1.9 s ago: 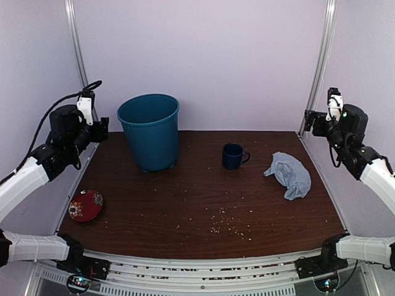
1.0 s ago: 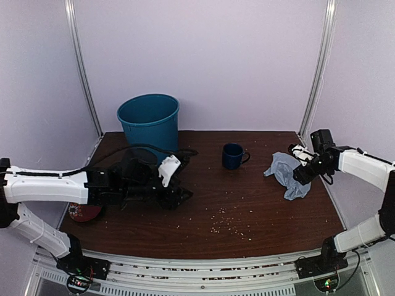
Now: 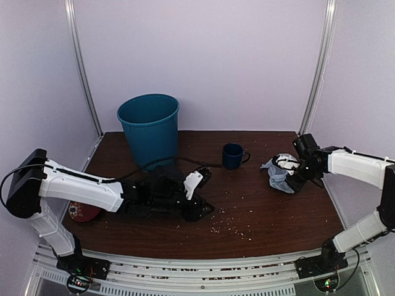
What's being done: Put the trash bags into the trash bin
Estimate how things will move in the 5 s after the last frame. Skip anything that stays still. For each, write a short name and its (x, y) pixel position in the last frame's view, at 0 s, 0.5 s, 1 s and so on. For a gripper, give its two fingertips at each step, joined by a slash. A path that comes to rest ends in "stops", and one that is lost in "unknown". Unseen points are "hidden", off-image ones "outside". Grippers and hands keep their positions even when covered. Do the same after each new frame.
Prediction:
pale blue plastic bag: (282, 173) (238, 216) (243, 226) (243, 222) (243, 218) (237, 203) (243, 200) (238, 191) (235, 187) (235, 186) (243, 181)
robot's left gripper: (205, 202)/(214, 209) (186, 195)/(197, 204) (205, 225)/(217, 236) (220, 252)/(226, 264) (207, 224)/(218, 235) (204, 220)/(215, 230) (226, 218)/(237, 228) (204, 193)/(216, 199) (195, 198)/(207, 207) (214, 208)/(229, 217) (210, 193)/(221, 200)
robot's right gripper: (287, 183)/(287, 183) (268, 215)/(268, 208) (286, 204)/(292, 189) (280, 223)/(283, 203) (263, 217)/(269, 201) (259, 196)/(268, 185) (260, 193)/(265, 188) (259, 190)/(259, 190) (259, 181)/(259, 181) stops

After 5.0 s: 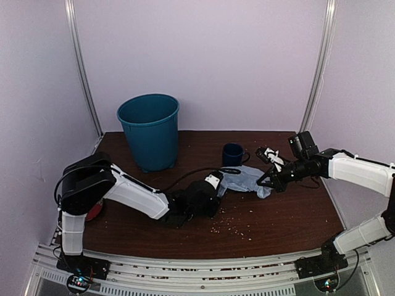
pale blue plastic bag: (243, 181) (244, 181) (249, 163) (283, 33) (261, 21) (238, 111) (262, 63) (260, 124) (255, 159) (242, 152) (238, 84)
robot's left gripper: (210, 193)/(221, 200) (218, 189)/(228, 196) (221, 180)/(221, 180) (218, 65)/(218, 65) (227, 138)/(228, 139) (215, 171)/(215, 171) (192, 17)/(192, 17) (206, 221)/(206, 221) (208, 188)/(209, 189) (219, 183)/(220, 183) (208, 31)/(209, 31)
robot's right gripper: (258, 183)/(258, 182) (257, 185)/(257, 185) (264, 163)/(264, 163) (331, 52)/(331, 52) (289, 96)/(289, 96) (281, 128)/(281, 128) (317, 24)/(317, 24) (276, 184)/(276, 184) (276, 173)/(276, 173) (261, 195)/(261, 195) (292, 54)/(292, 54)

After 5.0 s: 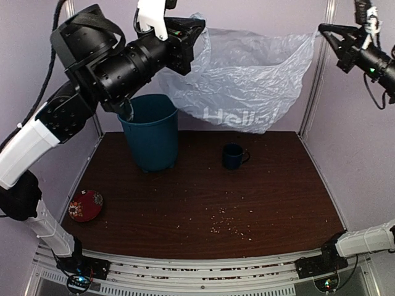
pale blue plastic bag: (238, 79) (240, 164) (243, 174) (257, 160) (270, 158) (258, 170) (259, 112) (284, 75) (269, 123) (250, 178) (256, 179)
robot's left gripper: (204, 24)/(204, 24) (202, 222)/(202, 222) (232, 141)/(232, 141) (227, 23)/(228, 24) (217, 225)/(217, 225) (225, 163)/(225, 164) (232, 74)/(232, 74) (238, 126)/(238, 126) (238, 204)/(238, 204) (253, 185)/(253, 185) (260, 183)/(260, 183)
robot's right gripper: (316, 28)/(316, 28) (276, 195)/(276, 195) (286, 137)/(286, 137) (324, 19)/(324, 19) (283, 194)/(283, 194) (279, 138)/(279, 138) (294, 54)/(294, 54) (289, 124)/(289, 124) (287, 166)/(287, 166) (276, 165)/(276, 165) (283, 158)/(283, 158)

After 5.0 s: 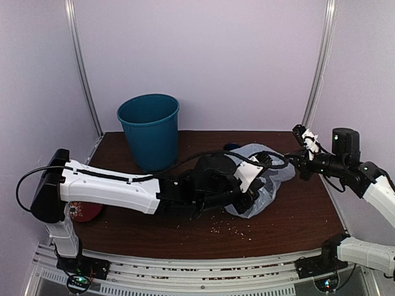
pale blue plastic bag: (257, 179) (271, 178) (271, 188) stops
teal trash bin: (150, 131) (150, 131) (150, 131) (150, 131) (150, 131) (150, 131) (151, 134) (166, 152) (184, 174) (198, 179) (202, 179)
robot's left gripper: (261, 184)/(261, 184) (276, 193)/(277, 196) (220, 171)/(235, 192) (120, 111)/(144, 112) (106, 108)/(126, 106) (113, 109)/(127, 108) (122, 114)/(124, 114) (136, 117)/(137, 117) (161, 141)/(162, 142) (175, 138)/(185, 140) (190, 118)/(206, 133)
robot's right gripper: (285, 156)/(285, 156) (312, 145)/(312, 145) (314, 149)/(314, 149) stops

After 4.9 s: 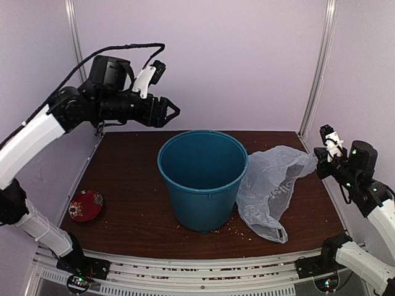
pale blue plastic bag: (271, 188) (271, 188) (272, 188) (272, 187) (272, 187) (272, 186) (273, 184) (274, 181) (314, 131) (283, 112) (226, 94)
robot's left gripper: (164, 108)/(181, 114) (253, 227)/(264, 252) (274, 230)/(291, 248) (276, 226)/(291, 235) (279, 242)/(291, 257) (277, 234)/(291, 247) (290, 227)/(302, 237) (299, 231)/(299, 232) (323, 143)/(324, 143) (248, 46)/(248, 46) (166, 3)/(166, 3)
robot's right gripper: (315, 150)/(315, 149) (313, 151)/(313, 151) (313, 151)/(313, 151) (314, 151)/(314, 151) (315, 150)/(315, 150) (314, 150)/(314, 150) (314, 150)/(314, 150) (315, 150)/(315, 150) (342, 72)/(342, 72) (328, 30)/(328, 30) (298, 12)/(298, 12)

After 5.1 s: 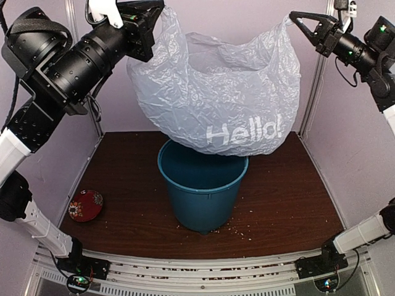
pale blue plastic bag: (217, 91) (180, 113) (201, 129) (216, 130) (206, 134) (199, 136) (194, 142) (198, 143) stops
robot's left gripper: (161, 2)/(162, 3) (128, 28)/(128, 28) (197, 71)/(198, 71) (208, 93)/(208, 93) (184, 81)/(184, 81) (167, 78)/(168, 78) (160, 96)/(160, 96) (194, 118)/(194, 118) (181, 90)/(181, 91) (186, 112)/(186, 112) (162, 96)/(171, 103)
robot's right gripper: (291, 14)/(291, 14) (252, 47)/(252, 46) (266, 64)/(267, 64) (273, 70)/(273, 70) (258, 84)/(258, 84) (273, 72)/(273, 63) (263, 62)/(269, 60) (217, 116)/(221, 112) (217, 132)/(219, 124) (217, 145)/(219, 138) (229, 133)/(236, 122)

